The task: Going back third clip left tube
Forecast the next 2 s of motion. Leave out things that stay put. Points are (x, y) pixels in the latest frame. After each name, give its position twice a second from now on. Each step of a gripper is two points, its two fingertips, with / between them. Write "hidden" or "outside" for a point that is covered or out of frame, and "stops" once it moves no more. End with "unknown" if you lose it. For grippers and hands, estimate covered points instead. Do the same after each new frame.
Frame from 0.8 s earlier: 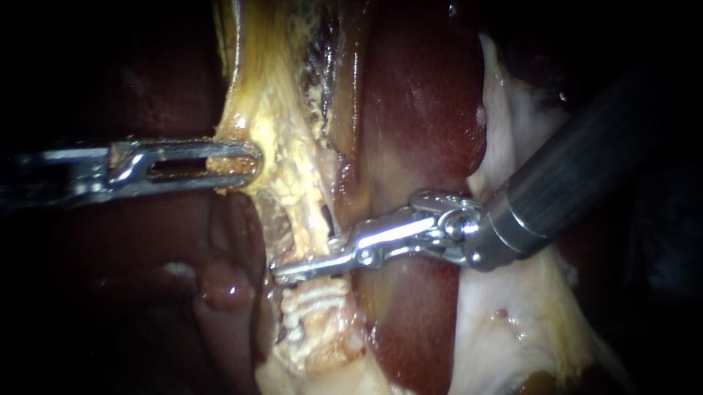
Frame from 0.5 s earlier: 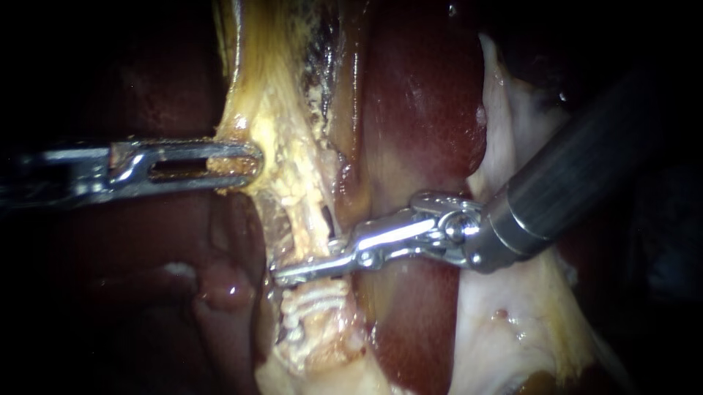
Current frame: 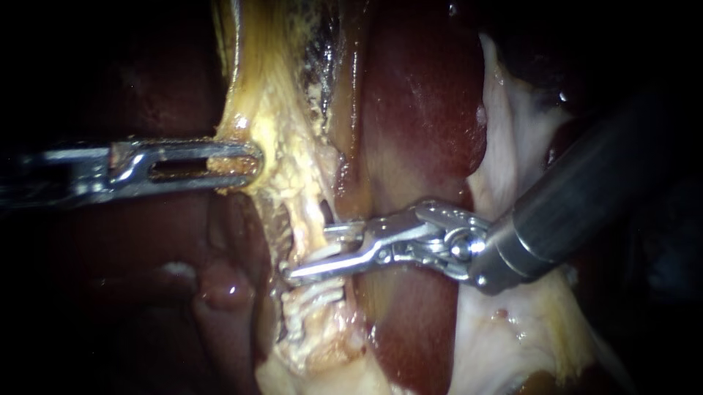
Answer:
left gripper: (263, 158)/(258, 170) (261, 158)/(257, 170) (259, 158)/(255, 170) (259, 156)/(255, 168) (289, 168)/(283, 180)
right gripper: (314, 229)/(288, 278) (323, 234)/(317, 289) (344, 229)/(351, 291) (395, 197)/(408, 268) (406, 181)/(418, 259)

